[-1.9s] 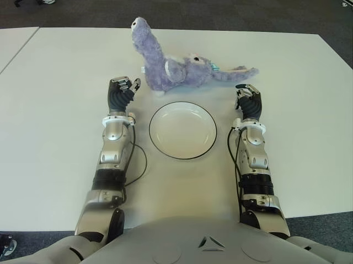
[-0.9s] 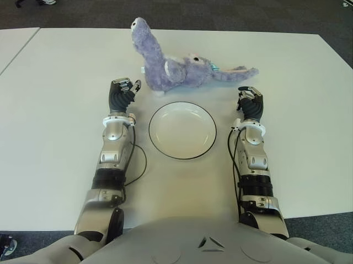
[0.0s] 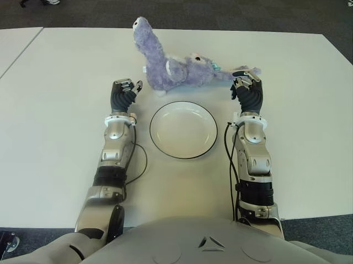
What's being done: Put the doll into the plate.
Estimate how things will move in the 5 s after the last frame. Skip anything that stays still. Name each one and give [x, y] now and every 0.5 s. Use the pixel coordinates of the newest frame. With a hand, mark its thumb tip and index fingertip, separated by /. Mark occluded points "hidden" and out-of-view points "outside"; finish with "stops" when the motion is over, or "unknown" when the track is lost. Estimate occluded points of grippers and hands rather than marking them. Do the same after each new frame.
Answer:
right robot hand: [235, 81]/[233, 74] [228, 77]/[226, 69] [221, 74]/[219, 64] [214, 76]/[213, 61] [209, 72]/[208, 54] [203, 74]/[206, 48] [199, 78]/[204, 50] [201, 78]/[204, 54] [204, 75]/[206, 54] [206, 72]/[206, 54] [208, 68]/[207, 51]

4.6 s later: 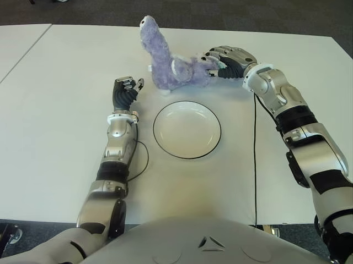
left robot hand: [142, 79]/[131, 87] [141, 79]/[131, 86] [141, 78]/[130, 86] [141, 78]/[130, 85] [141, 76]/[129, 84] [139, 75]/[128, 83] [138, 74]/[127, 82] [137, 74]/[126, 82] [138, 73]/[126, 81] stops
right robot hand: [206, 71]/[206, 54] [208, 67]/[207, 51] [205, 63]/[206, 46] [200, 63]/[201, 45] [191, 69]/[192, 51] [191, 73]/[191, 57] [192, 76]/[192, 59] [192, 78]/[193, 61] [193, 79]/[194, 62] stops

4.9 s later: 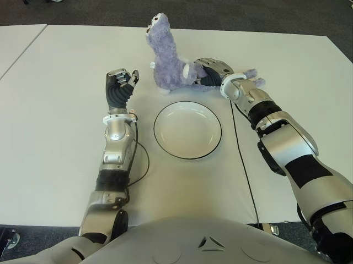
purple plush rabbit doll: [189, 67] [193, 64] [194, 64] [194, 64] [194, 63] [197, 61] [201, 58] [210, 55] [219, 52] [222, 51] [225, 40]
right robot hand: [194, 80]/[195, 62] [198, 79]/[199, 58] [198, 79]/[201, 59] [199, 79]/[202, 59] [200, 78]/[203, 59] [202, 76]/[206, 58] [205, 74]/[210, 57] [213, 70]/[218, 54] [220, 66]/[225, 50] [223, 64]/[229, 48] [231, 57]/[237, 38]

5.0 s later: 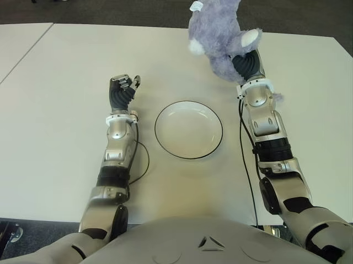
purple plush rabbit doll: [225, 40] [223, 42] [218, 47] [211, 57] [202, 69] [193, 80] [189, 90] [188, 98] [187, 102] [188, 105] [190, 107]
left robot hand: [138, 76]/[127, 85] [142, 79]/[132, 87] [144, 78]/[134, 86] [142, 75]/[134, 83] stops
right robot hand: [231, 57]/[237, 38] [233, 60]/[240, 36] [230, 66]/[237, 35] [225, 76]/[229, 41] [218, 88]/[217, 55] [210, 99]/[206, 69] [207, 106]/[201, 76] [205, 112]/[196, 83] [203, 115]/[194, 86] [203, 119]/[193, 89] [200, 123]/[196, 92]

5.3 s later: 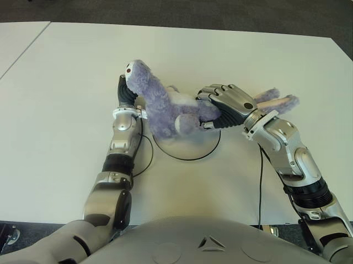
purple plush rabbit doll: [192, 108] [195, 110] [197, 112] [199, 114] [201, 113] [203, 112] stops
white plate with dark rim: [186, 130] [188, 132] [190, 133] [192, 133] [194, 133] [196, 132] stops
right robot hand: [199, 126]/[197, 93] [201, 129]/[197, 90] [205, 127]/[198, 91] [212, 118]/[201, 89] [219, 105]/[206, 82] [226, 93]/[210, 76] [236, 78]/[225, 60] [248, 64]/[244, 40] [259, 56]/[258, 34] [270, 51]/[272, 28] [290, 61]/[294, 37]

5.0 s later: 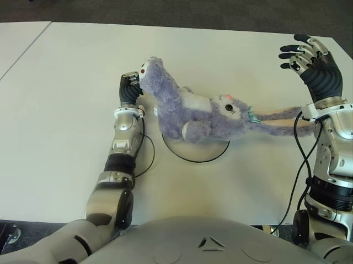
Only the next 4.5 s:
purple plush rabbit doll: [204, 112] [203, 112] [203, 112] [202, 113] [201, 114] [199, 116] [199, 116] [199, 114] [198, 115] [196, 116]
right robot hand: [290, 61]/[294, 37] [294, 67]/[298, 45] [286, 77]/[289, 59] [276, 86]/[278, 69] [265, 95]/[265, 80] [252, 96]/[249, 84] [250, 96]/[247, 83] [247, 96]/[243, 85] stops

